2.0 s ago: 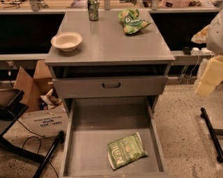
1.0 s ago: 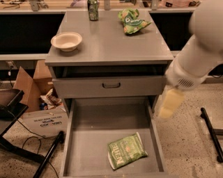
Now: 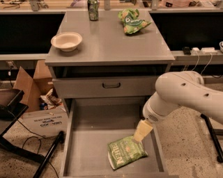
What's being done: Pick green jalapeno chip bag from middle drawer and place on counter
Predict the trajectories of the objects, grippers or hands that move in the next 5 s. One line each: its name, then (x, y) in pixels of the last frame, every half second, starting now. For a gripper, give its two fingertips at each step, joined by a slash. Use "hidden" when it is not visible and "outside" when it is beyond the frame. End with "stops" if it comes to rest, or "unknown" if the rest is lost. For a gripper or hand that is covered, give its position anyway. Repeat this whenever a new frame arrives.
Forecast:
green jalapeno chip bag: (126, 151) (126, 151) (126, 151) (126, 151) (126, 151) (126, 151) (126, 151) (127, 154) (127, 159) (127, 157) (130, 147)
robot gripper: (135, 142)/(136, 132) (125, 146)/(128, 136) (115, 151)/(121, 140) (111, 153)/(120, 143) (112, 157)/(120, 145) (116, 162)/(123, 150) (119, 166)/(126, 153) (121, 163)/(125, 156) (122, 161)/(124, 159) (122, 160)/(124, 157) (126, 148)/(128, 146)

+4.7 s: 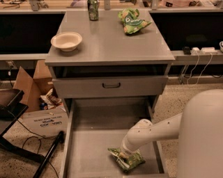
green jalapeno chip bag: (127, 156) (132, 142) (138, 125) (145, 107) (153, 85) (158, 64) (156, 45) (143, 32) (135, 28) (131, 30) (132, 37)
robot gripper: (122, 159)/(124, 156) (128, 143)/(130, 141) (135, 127)/(137, 124) (142, 109)/(143, 106) (148, 87)/(150, 84) (151, 66)/(153, 62) (149, 46)/(151, 42) (138, 32)/(140, 29) (131, 29)/(133, 26) (126, 31)/(129, 29) (127, 38)/(129, 35)

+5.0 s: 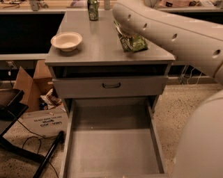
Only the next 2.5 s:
green jalapeno chip bag: (132, 37) (132, 37) (131, 42) (129, 46) stops
robot gripper: (127, 38)/(129, 35) (127, 38)/(129, 35) (126, 41)/(130, 33) (124, 41)/(130, 30) (123, 38)/(130, 26) (123, 35)/(129, 23)

